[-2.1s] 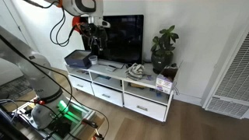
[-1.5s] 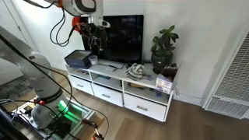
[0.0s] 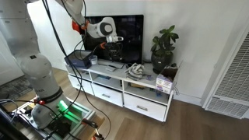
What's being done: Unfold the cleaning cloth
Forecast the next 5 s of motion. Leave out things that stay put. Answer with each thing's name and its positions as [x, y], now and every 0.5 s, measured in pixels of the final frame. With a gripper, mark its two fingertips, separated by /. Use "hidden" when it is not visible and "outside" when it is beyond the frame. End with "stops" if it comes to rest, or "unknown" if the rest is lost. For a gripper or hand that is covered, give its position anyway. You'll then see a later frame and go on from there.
gripper: [121, 62]/[114, 62] [128, 65]/[122, 65] [130, 66]/[123, 66] [132, 68]/[126, 67] [135, 69]/[130, 68] [138, 70]/[133, 69] [138, 70]/[136, 70] [138, 70]/[137, 70] [138, 70]/[138, 70] [140, 65]/[140, 65] [141, 55]/[141, 55]

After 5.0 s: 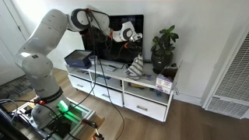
grey and white striped cloth: [136, 69] [133, 67] [132, 66] [132, 65] [133, 60] [133, 50] [136, 47] [141, 48] [145, 48] [144, 51] [141, 55]
gripper: [141, 55]/[141, 55] [135, 53]/[134, 53] [132, 49]/[132, 49] [132, 43]/[132, 43] [133, 36]/[133, 36] [133, 18]/[132, 17] [138, 13]/[137, 13] [147, 8]/[147, 8] [147, 8]/[147, 8] [138, 21]/[138, 21] [132, 29]/[132, 29]

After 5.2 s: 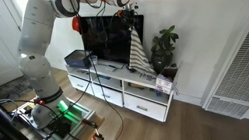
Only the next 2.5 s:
grey and white striped cloth: [139, 57] [135, 59] [131, 61] [127, 62] [127, 65] [128, 69]
gripper: [132, 29]/[132, 29] [124, 31]/[124, 31] [114, 36]/[114, 36] [111, 38]/[111, 38] [113, 37]/[110, 37] [121, 30]/[114, 30]

